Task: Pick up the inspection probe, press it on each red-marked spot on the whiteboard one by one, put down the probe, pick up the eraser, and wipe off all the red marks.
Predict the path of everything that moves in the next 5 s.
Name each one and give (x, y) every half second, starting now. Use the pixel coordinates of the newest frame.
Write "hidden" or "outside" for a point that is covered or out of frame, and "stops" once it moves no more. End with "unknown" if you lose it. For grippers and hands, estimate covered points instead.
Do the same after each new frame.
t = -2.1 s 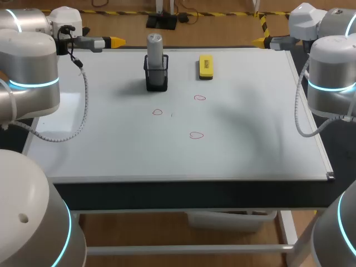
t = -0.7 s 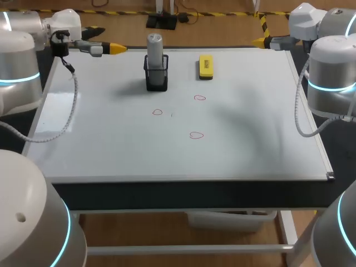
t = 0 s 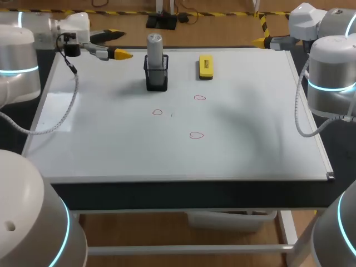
gray inspection probe: (156, 60) (156, 60) (156, 60) (156, 60) (156, 60) (156, 60) (155, 58) (156, 52) (154, 41) (151, 32) (140, 29)
robot's left gripper: (127, 43) (141, 47) (151, 47) (160, 48) (164, 48) (164, 48) (162, 47) (163, 40) (161, 28) (158, 18) (148, 14)

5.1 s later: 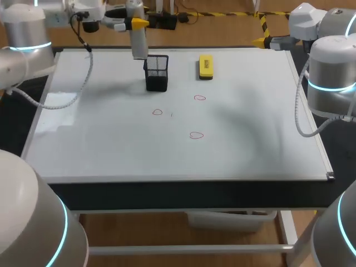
gray inspection probe: (137, 29) (112, 37) (96, 45) (91, 48) stops
robot's left gripper: (144, 15) (118, 22) (101, 29) (96, 33) stops
robot's right gripper: (270, 30) (270, 30) (270, 30) (270, 30) (270, 30) (267, 34) (265, 33) (255, 31) (241, 32) (236, 36) (235, 35)

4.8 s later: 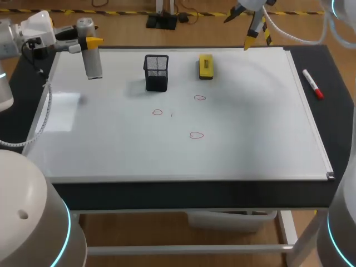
robot's right gripper: (235, 35) (233, 36) (218, 47) (211, 55) (208, 57) (206, 62) (206, 65) (207, 67) stops

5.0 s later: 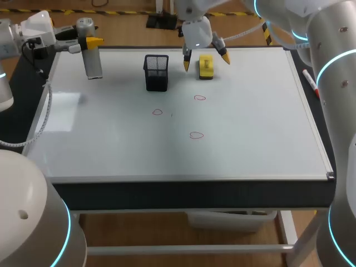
yellow whiteboard eraser: (206, 67) (206, 67) (206, 67) (206, 67) (206, 67) (206, 67) (208, 66) (209, 64) (218, 69) (232, 78) (247, 87)
robot's right gripper: (209, 67) (208, 68) (211, 68) (211, 66) (209, 67) (208, 68) (209, 68) (209, 64) (218, 69) (233, 78) (249, 88)

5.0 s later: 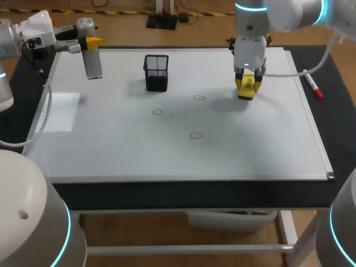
gray inspection probe: (90, 48) (90, 48) (90, 48) (90, 48) (94, 50) (106, 55) (124, 66) (137, 78) (146, 83) (151, 86) (152, 88)
yellow whiteboard eraser: (247, 87) (254, 92) stops
robot's left gripper: (95, 33) (95, 33) (95, 33) (95, 33) (98, 33) (112, 40) (131, 52) (145, 66) (154, 70) (160, 73) (161, 75)
robot's right gripper: (249, 88) (257, 92) stops

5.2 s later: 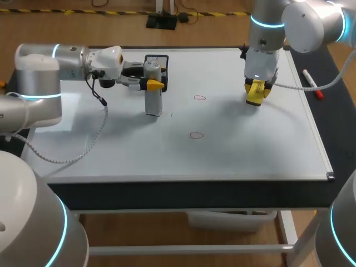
gray inspection probe: (153, 88) (155, 89) (155, 90) (154, 89) (152, 85) (147, 81) (127, 73) (104, 68) (97, 68) (93, 68) (93, 68)
robot's left gripper: (161, 75) (162, 76) (163, 77) (163, 78) (163, 78) (156, 69) (134, 59) (110, 53) (101, 54) stops

